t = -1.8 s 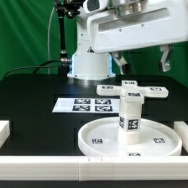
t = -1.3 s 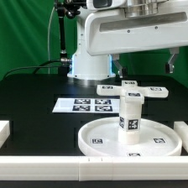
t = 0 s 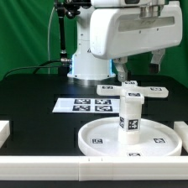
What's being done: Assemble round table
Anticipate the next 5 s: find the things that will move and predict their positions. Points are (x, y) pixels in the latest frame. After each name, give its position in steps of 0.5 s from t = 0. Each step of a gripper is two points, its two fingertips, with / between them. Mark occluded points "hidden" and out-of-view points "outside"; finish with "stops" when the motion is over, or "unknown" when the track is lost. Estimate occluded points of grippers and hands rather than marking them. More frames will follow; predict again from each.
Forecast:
gripper: (127, 81)/(151, 75) (120, 90)/(145, 83) (120, 93)/(144, 86) (120, 93)/(144, 87) (130, 89)/(135, 88) (131, 88)/(131, 88) (131, 84)/(137, 82) (122, 90)/(143, 83) (122, 91)/(144, 84) (122, 92)/(143, 85) (121, 96)/(142, 89)

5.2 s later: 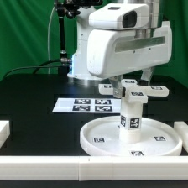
gripper: (124, 96)/(141, 90) (124, 95)/(140, 90) (122, 94)/(146, 93) (123, 93)/(146, 95) (124, 93)/(143, 95) (129, 93)/(138, 96) (135, 92)/(132, 97) (137, 92)/(129, 97) (142, 74)/(134, 79) (141, 76)/(144, 81) (139, 77)/(155, 80)

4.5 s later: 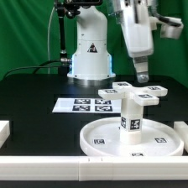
gripper: (141, 76)/(144, 81) (139, 77)/(155, 80) (131, 79)/(160, 79) (127, 80)/(163, 79) (125, 82)/(157, 78) (127, 83)/(152, 77) (133, 85)/(146, 78) (131, 92)/(138, 84) (129, 96)/(137, 87) (128, 97)/(136, 88) (129, 95)/(135, 90)

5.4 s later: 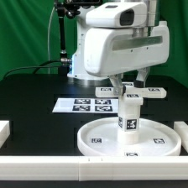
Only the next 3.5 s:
white cross-shaped table base: (131, 93) (133, 93) (133, 93) (133, 93) (135, 94) stops
gripper: (123, 95)/(137, 90) (118, 93)/(141, 91) (121, 92)/(145, 92) (124, 91)/(143, 93) (131, 92)/(141, 94) (130, 87)/(143, 89) (132, 72)/(147, 72) (132, 72)/(147, 73)

